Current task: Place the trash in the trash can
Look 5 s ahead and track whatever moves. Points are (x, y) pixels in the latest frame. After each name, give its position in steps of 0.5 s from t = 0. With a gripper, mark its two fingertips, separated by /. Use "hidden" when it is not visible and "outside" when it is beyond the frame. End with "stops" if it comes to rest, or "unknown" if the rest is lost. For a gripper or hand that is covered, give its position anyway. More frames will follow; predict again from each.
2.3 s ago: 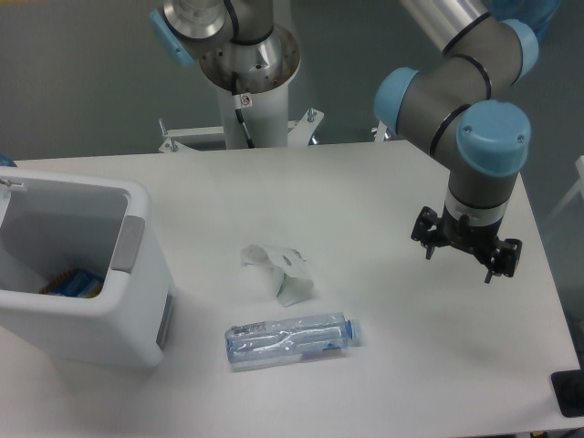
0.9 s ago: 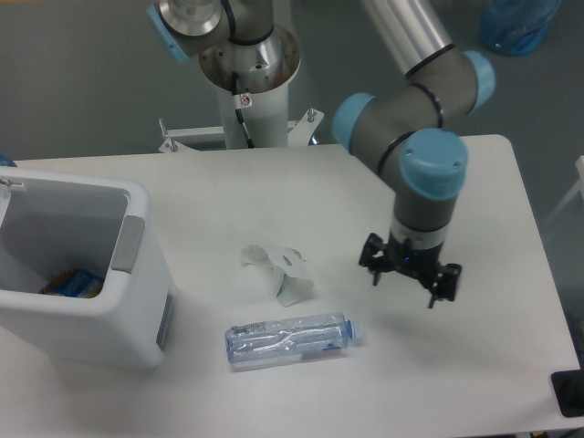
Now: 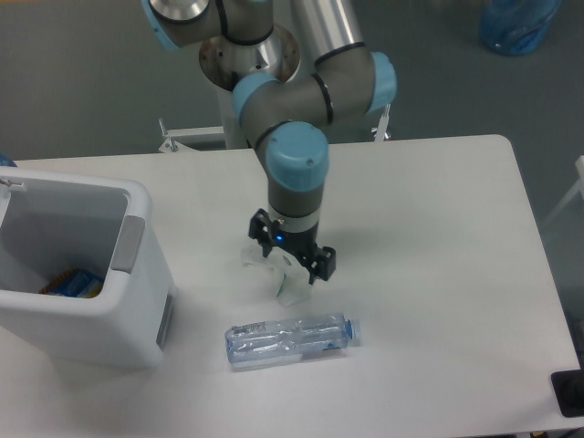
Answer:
crumpled white wrapper: (280, 273) (280, 273) (278, 272) (272, 274) (229, 267) (140, 246) (50, 224) (66, 258) (78, 273) stops
gripper: (310, 280)/(269, 254) (302, 272)/(256, 259) (282, 270)/(276, 268) (290, 268)/(290, 268) (292, 261)/(292, 261) (244, 228)/(244, 228) (80, 210)/(80, 210) (80, 214)/(3, 181) (213, 287)/(139, 268) (263, 354)/(198, 338) (310, 362)/(253, 347)

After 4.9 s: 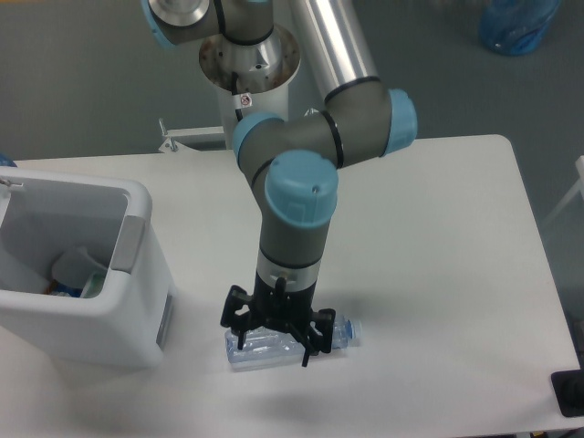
clear plastic bottle: (291, 339) (291, 339) (291, 339) (291, 339) (291, 340) (291, 339) (291, 339) (299, 351) (269, 366) (177, 311) (101, 260)
gripper: (309, 361)/(249, 351) (284, 354)/(246, 319) (272, 360)/(246, 318) (249, 367)/(226, 324) (250, 370)/(229, 328) (247, 373)/(231, 345) (241, 369)/(230, 349) (253, 389)/(240, 369) (242, 414)/(218, 393) (173, 348)/(142, 319) (69, 243)/(41, 202)

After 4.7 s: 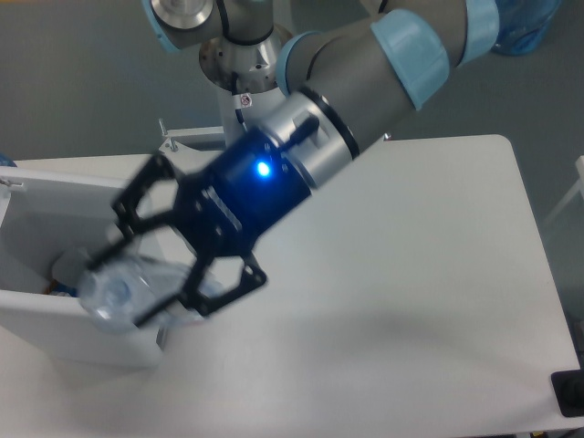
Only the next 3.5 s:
clear plastic bottle: (146, 292) (79, 245) (35, 224) (39, 244) (64, 271) (78, 286) stops
gripper: (129, 313)/(100, 278) (44, 224)/(18, 182) outside outside outside (136, 237)/(85, 169) (320, 246)/(252, 215) (400, 255)/(342, 231)

